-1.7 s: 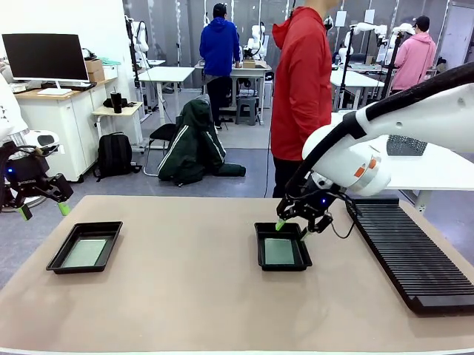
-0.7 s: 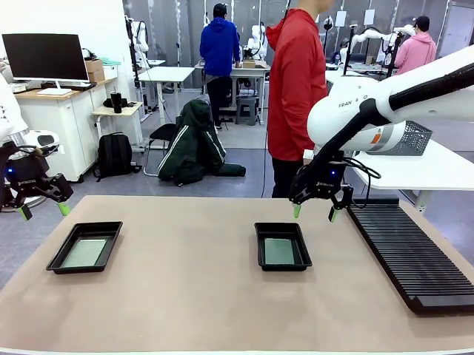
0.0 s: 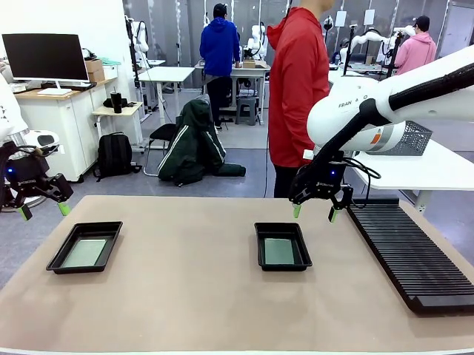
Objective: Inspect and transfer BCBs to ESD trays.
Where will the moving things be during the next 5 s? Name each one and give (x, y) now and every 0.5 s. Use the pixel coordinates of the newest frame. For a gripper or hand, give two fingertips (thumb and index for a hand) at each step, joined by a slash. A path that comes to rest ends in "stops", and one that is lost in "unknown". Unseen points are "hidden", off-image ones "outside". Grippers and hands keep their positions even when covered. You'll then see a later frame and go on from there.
robot's left gripper: (64, 217)/(30, 220) (64, 217)/(30, 220) (64, 217)/(30, 220) (78, 211)/(44, 214) (155, 195)/(119, 196) (229, 210)/(194, 210) (262, 224)/(230, 224) (276, 238)/(245, 239) (276, 243)/(246, 243) stops
robot's right gripper: (330, 221)/(297, 216) (330, 221)/(297, 216) (330, 221)/(297, 216) (336, 218)/(304, 212) (374, 216)/(345, 200) (397, 220)/(372, 200) stops

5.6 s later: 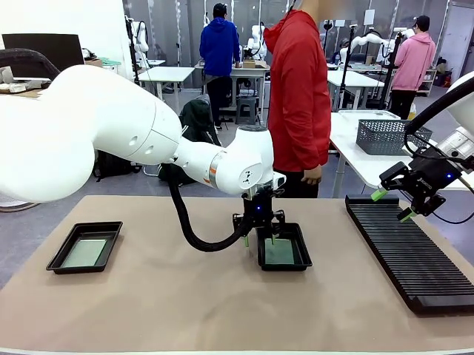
black tray with green circuit board: (282, 246) (283, 246) (283, 246) (282, 246) (283, 246) (280, 243) (268, 242) (244, 237) (212, 234) (178, 234) (160, 238)
robot's left gripper: (273, 247)/(251, 248) (268, 248)/(256, 249) (262, 247)/(261, 247) (261, 247)/(261, 247) (262, 247)/(262, 247) (260, 242)/(259, 242) (250, 242)/(250, 243) (230, 238)/(229, 238) (190, 235)/(190, 235) (158, 234)/(158, 234) (143, 238)/(143, 238)

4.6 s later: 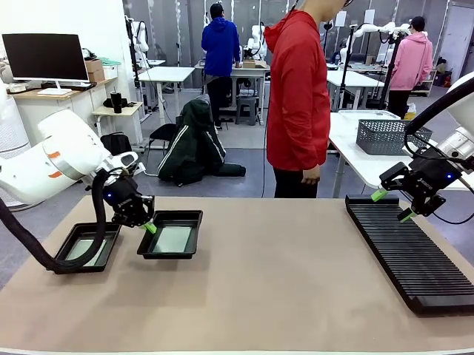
black tray with green circuit board: (171, 234) (159, 239) (153, 241) (150, 244) (150, 248) stops
human hand: (319, 180)/(314, 183) (321, 174)/(317, 178) (321, 168)/(317, 171) (316, 167)/(312, 171) stops
robot's left gripper: (154, 234)/(154, 235) (142, 238)/(142, 239) (136, 240)/(135, 241) (132, 244)/(131, 244) (132, 248)/(131, 248) (132, 249)/(132, 249) (133, 248)/(131, 249) (139, 243)/(123, 248) (142, 227)/(116, 232) (138, 213)/(107, 215) (128, 206)/(96, 208)

